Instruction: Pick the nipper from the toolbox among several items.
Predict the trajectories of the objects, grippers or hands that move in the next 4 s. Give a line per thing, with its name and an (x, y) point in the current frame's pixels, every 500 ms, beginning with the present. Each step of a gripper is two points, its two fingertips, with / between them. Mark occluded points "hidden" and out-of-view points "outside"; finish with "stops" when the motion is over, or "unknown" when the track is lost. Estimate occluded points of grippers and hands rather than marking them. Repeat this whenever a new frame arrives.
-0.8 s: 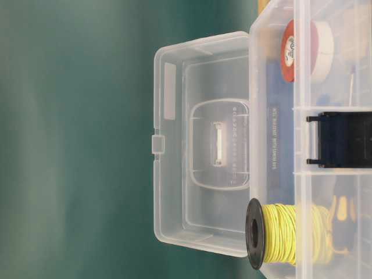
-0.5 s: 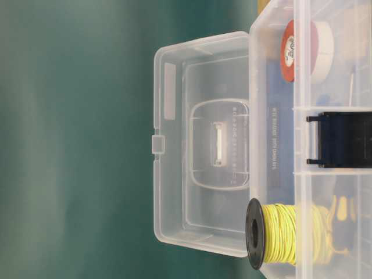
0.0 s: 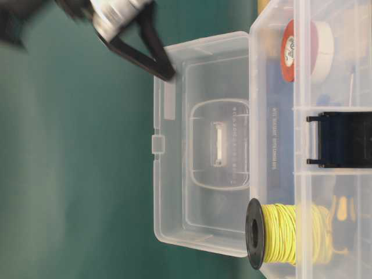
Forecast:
blue-handled nipper: (332, 136) (332, 136) (332, 136) (269, 130) (205, 124) hidden hidden hidden hidden
black robot gripper: (169, 79)/(174, 74) (252, 103)/(250, 101) (336, 127)/(327, 128) (268, 121)/(262, 119) (201, 116)/(196, 111) (278, 115)/(276, 108) (371, 115)/(371, 108) outside outside

